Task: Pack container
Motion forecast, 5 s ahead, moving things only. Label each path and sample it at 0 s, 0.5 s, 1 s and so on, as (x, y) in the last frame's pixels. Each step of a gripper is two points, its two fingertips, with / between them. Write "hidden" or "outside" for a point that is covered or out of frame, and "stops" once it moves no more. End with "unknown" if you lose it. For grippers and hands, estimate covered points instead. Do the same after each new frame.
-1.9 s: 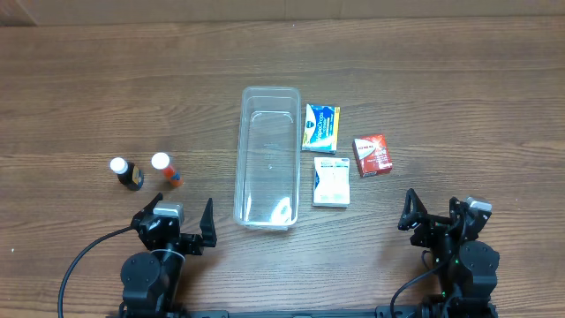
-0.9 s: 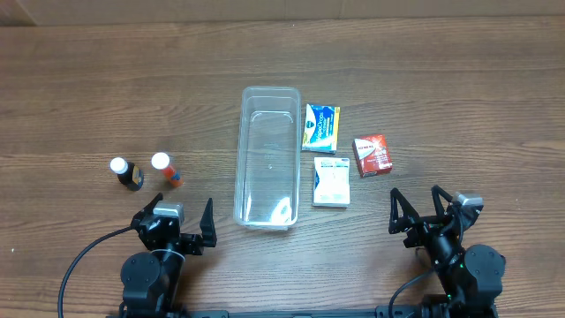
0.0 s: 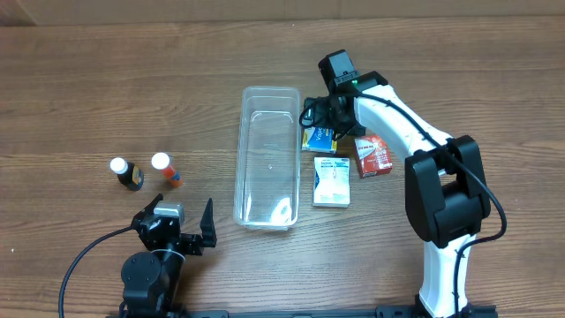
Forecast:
clear plastic container: (267, 157) (264, 158) (266, 159) (267, 160) (257, 162) (250, 163) stops
blue and yellow box: (321, 128) (328, 132) (286, 141) (262, 145) (257, 146) stops
white box: (331, 182) (331, 182) (331, 182) (331, 182) (331, 182) (340, 184) (331, 157) (291, 124) (242, 174) (243, 184) (243, 188)
robot's right gripper: (310, 127)/(348, 129) (321, 135)/(348, 134) (248, 150)/(276, 142) (318, 118)/(366, 117) (313, 178)/(356, 174) (320, 192)/(357, 189) (328, 189)/(369, 184) (281, 138)/(315, 132) (230, 188)/(268, 191) (242, 143)/(253, 143) (253, 175)/(253, 175)

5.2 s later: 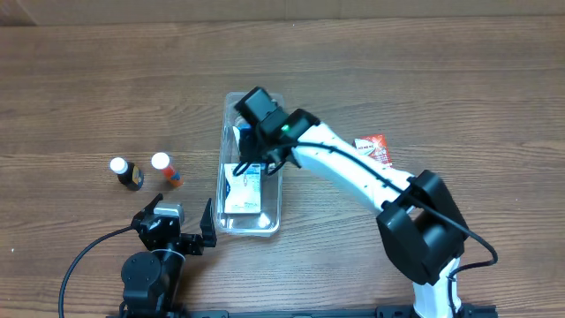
white box: (243, 188) (242, 193) (242, 197) stops
red box: (373, 155) (373, 155) (373, 155) (372, 155) (368, 149) (337, 135) (245, 132) stops
robot's left gripper: (161, 198)/(208, 201) (161, 198)/(208, 201) (161, 198)/(208, 201) (161, 198)/(208, 201) (161, 198)/(208, 201) (161, 198)/(208, 201) (161, 198)/(208, 201) (159, 193)/(206, 196) (85, 156)/(145, 140) (81, 189)/(118, 158) (110, 172)/(135, 159)
robot's right gripper: (256, 154)/(256, 154) (250, 146)/(250, 146) (257, 154)/(257, 153) (348, 159)/(387, 153) (356, 166)/(394, 161) (313, 103)/(338, 98) (227, 132)/(266, 130) (381, 59)/(426, 80) (410, 70)/(452, 96) stops

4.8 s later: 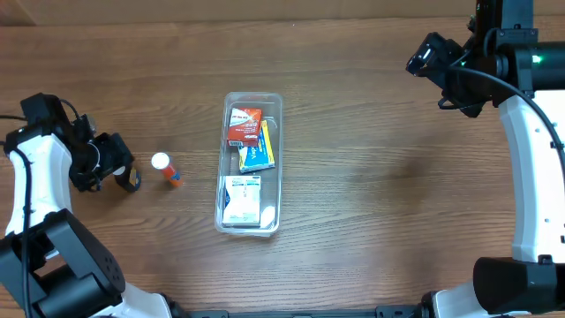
dark bottle with white cap: (126, 176) (120, 167) (116, 129) (233, 129) (270, 169) (272, 179) stops
orange tube with white cap: (168, 170) (168, 170) (168, 170) hidden (168, 170) (168, 170) (168, 170) (168, 171) (181, 167) (202, 160) (223, 153)
robot's left gripper: (103, 178)/(131, 159) (110, 174)/(130, 166) (92, 123)/(102, 119) (240, 110)/(250, 108) (261, 166)/(270, 163) (259, 162)/(269, 158) (232, 148)/(263, 141) (117, 159)/(159, 141) (155, 170)/(177, 162) (159, 174)/(172, 170) (188, 142)/(203, 141)

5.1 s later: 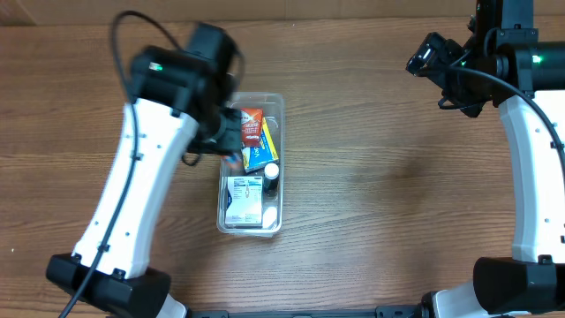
orange tube with white cap: (227, 152) (264, 192) (273, 193) (275, 200) stops
robot's left gripper: (212, 148)/(226, 148) (254, 189)/(265, 190) (261, 190)/(272, 191) (259, 195)/(276, 198) (204, 143)/(240, 144) (36, 262)/(105, 241) (115, 190)/(179, 199) (157, 213)/(204, 217) (163, 231)/(208, 233) stops
robot's right gripper: (410, 70)/(452, 96) (410, 69)/(452, 96) (410, 70)/(452, 96) (410, 70)/(452, 96) (410, 70)/(452, 96) (410, 69)/(452, 96) (410, 69)/(452, 96) (410, 70)/(452, 96) (410, 69)/(452, 96) (446, 111)/(499, 129) (412, 197)/(454, 206)

